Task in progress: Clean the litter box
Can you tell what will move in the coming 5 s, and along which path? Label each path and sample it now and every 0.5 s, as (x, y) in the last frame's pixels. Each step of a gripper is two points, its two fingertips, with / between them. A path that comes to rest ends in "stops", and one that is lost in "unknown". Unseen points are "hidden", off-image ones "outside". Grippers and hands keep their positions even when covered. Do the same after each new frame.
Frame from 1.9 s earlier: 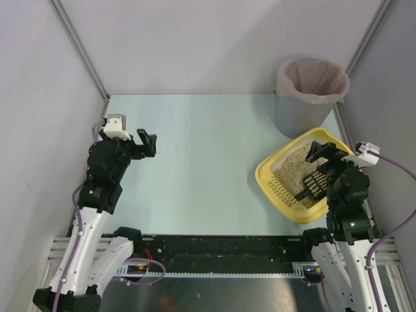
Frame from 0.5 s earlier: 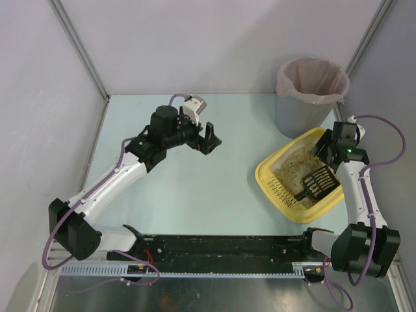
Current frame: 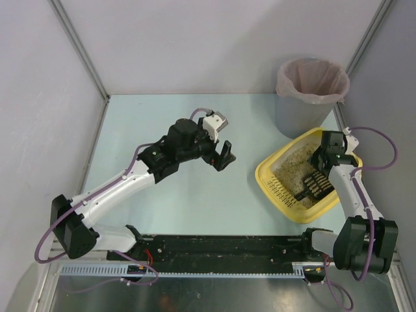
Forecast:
black slotted litter scoop: (318, 183) (316, 185) (315, 180) (316, 170) (320, 164) (320, 162) (319, 163) (319, 165) (318, 160) (313, 152) (311, 155)
robot's left gripper: (218, 141)/(234, 157) (220, 142)/(237, 159) (217, 142)/(234, 158) (239, 145)/(254, 161) (277, 158)/(289, 174) (288, 171)/(299, 188) (294, 180)/(297, 184) (299, 186)/(299, 186) (304, 182)/(304, 182) (302, 178)/(302, 178) (299, 181)/(299, 181)
robot's right gripper: (315, 163)/(326, 171) (317, 170)/(318, 171) (318, 163)/(318, 163) (325, 149)/(325, 149) (332, 145)/(332, 145) (329, 142)/(329, 142) (324, 145)/(324, 145) (323, 142)/(331, 155) (320, 152)/(332, 167) (311, 164)/(320, 176) (297, 170)/(306, 179)

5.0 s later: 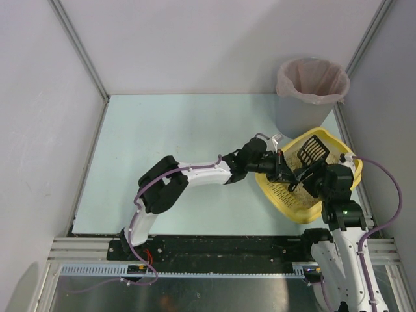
black slotted litter scoop: (311, 155) (310, 157) (310, 162) (309, 165) (312, 164) (312, 166) (307, 173) (302, 180) (300, 184) (299, 180) (301, 174)
robot's left gripper: (299, 182)/(299, 182) (297, 185)/(297, 185) (289, 185)/(299, 185) (283, 189)/(294, 198) (288, 195)/(295, 206) (287, 196)/(293, 205) (279, 193)/(290, 212) (241, 160)/(254, 180) (223, 151)/(240, 170) (220, 149)/(237, 168) (219, 148)/(237, 167)
robot's right gripper: (296, 170)/(304, 179) (297, 169)/(304, 176) (299, 173)/(302, 177) (301, 176)/(304, 180) (303, 177)/(306, 181) (302, 178)/(305, 182) (296, 184)/(299, 188) (297, 188)/(300, 192) (297, 192)/(301, 196) (298, 188)/(302, 191) (300, 182)/(303, 185)

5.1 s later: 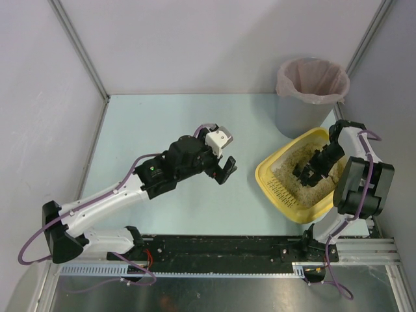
black slotted litter scoop: (302, 173) (304, 166) (305, 163) (311, 156) (306, 159) (302, 160) (301, 162) (302, 162) (301, 162) (304, 163) (309, 162)
robot's right gripper: (299, 181)/(303, 184) (301, 174)/(305, 177) (302, 174)/(305, 177) (306, 166)/(310, 169) (302, 171)/(305, 174) (296, 172)/(300, 174) (299, 172)/(303, 174) (301, 172)/(305, 175) (297, 174)/(301, 176) (302, 175)/(306, 177) (302, 175)/(306, 177)

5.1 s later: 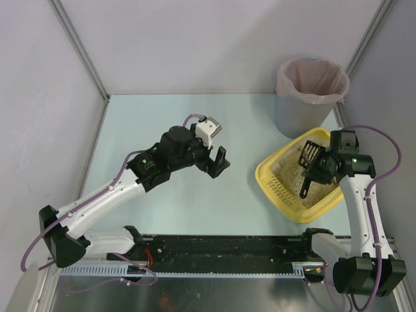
black slotted litter scoop: (310, 161) (321, 140) (323, 108) (311, 80) (310, 71) (320, 70) (326, 66) (327, 69) (328, 71) (328, 73) (325, 83)
robot's right gripper: (305, 175)/(309, 177) (314, 156)/(319, 159) (317, 122)/(322, 125) (304, 97)/(308, 100) (300, 83)/(302, 87) (313, 72)/(312, 76) (319, 71)/(316, 75) (319, 74)/(316, 78) (319, 76)/(316, 80) (319, 80)/(316, 83) (321, 82)/(318, 86)

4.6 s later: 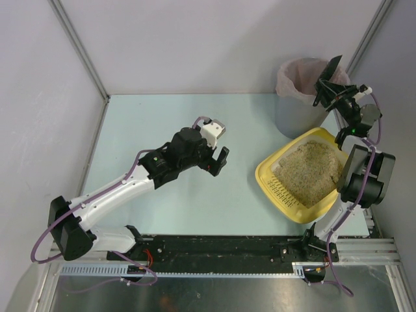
black slotted litter scoop: (328, 75) (324, 87) (319, 105) (311, 148) (295, 179) (295, 183) (294, 181) (295, 176) (295, 173) stops
robot's left gripper: (207, 146)/(225, 161) (206, 146)/(225, 161) (205, 144)/(224, 159) (203, 143)/(223, 158) (205, 143)/(224, 160) (210, 149)/(229, 169) stops
robot's right gripper: (320, 80)/(317, 83) (318, 87)/(317, 91) (310, 112)/(312, 116) (304, 161)/(307, 165) (291, 190)/(295, 194) (293, 196)/(297, 199) (294, 190)/(298, 193) (296, 183)/(300, 186) (293, 182)/(296, 185) stops

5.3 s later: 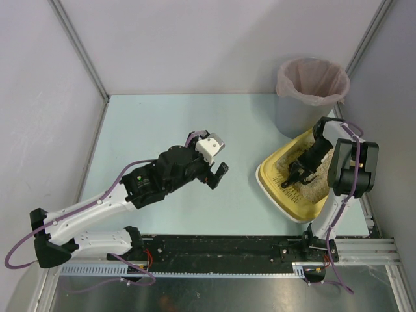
black slotted litter scoop: (294, 171) (292, 172) (293, 170) (299, 163) (308, 155) (315, 152) (311, 157) (307, 156) stops
robot's left gripper: (209, 149)/(228, 168) (209, 149)/(228, 168) (209, 149)/(228, 169) (209, 150)/(228, 169) (210, 150)/(229, 170) (212, 151)/(230, 171) (213, 152)/(231, 172) (214, 153)/(232, 173) stops
robot's right gripper: (290, 180)/(294, 183) (287, 180)/(290, 183) (288, 179)/(291, 182) (293, 170)/(296, 174) (300, 166)/(303, 169) (304, 166)/(307, 169) (301, 171)/(305, 174) (299, 169)/(303, 172) (300, 168)/(303, 172) (297, 167)/(301, 170) (296, 168)/(299, 171)

